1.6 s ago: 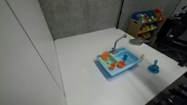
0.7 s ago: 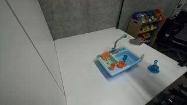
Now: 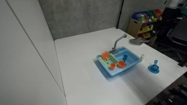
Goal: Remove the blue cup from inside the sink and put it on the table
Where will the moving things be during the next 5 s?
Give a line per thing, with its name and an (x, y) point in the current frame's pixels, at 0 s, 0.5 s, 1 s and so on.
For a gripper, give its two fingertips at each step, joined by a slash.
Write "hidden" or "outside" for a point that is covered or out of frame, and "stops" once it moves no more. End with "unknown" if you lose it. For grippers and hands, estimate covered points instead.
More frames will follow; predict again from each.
gripper: (161, 35)/(153, 37) (151, 36)/(143, 38) (143, 40)/(135, 42) (140, 45)/(132, 48) (138, 49)/(131, 52) (138, 49)/(131, 52) (135, 48)/(128, 51) (131, 50)/(125, 53) (128, 52)/(122, 54) (126, 53)/(120, 56) (126, 54)/(120, 57)

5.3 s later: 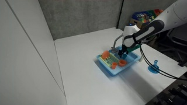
small blue cup: (124, 56) (124, 56) (124, 55) (128, 53) (135, 54) (142, 57) (143, 60) (143, 61) (143, 63) (143, 66) (142, 67)
gripper: (127, 54)/(121, 57) (128, 56)/(123, 58) (127, 56)/(124, 57) (131, 54)/(128, 55) (139, 54)/(136, 55) (145, 58)/(143, 59) (147, 61)/(144, 62) (147, 61)/(144, 63) (147, 64)/(145, 66) (145, 67)/(143, 68) (144, 68)/(142, 70)

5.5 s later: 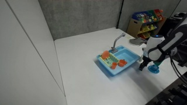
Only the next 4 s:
gripper: (145, 66)/(141, 70) (149, 64)/(144, 69) (152, 59)/(146, 63) (158, 52)/(150, 56) (166, 45)/(156, 48) (174, 37)/(163, 40) outside/(179, 33) outside unknown

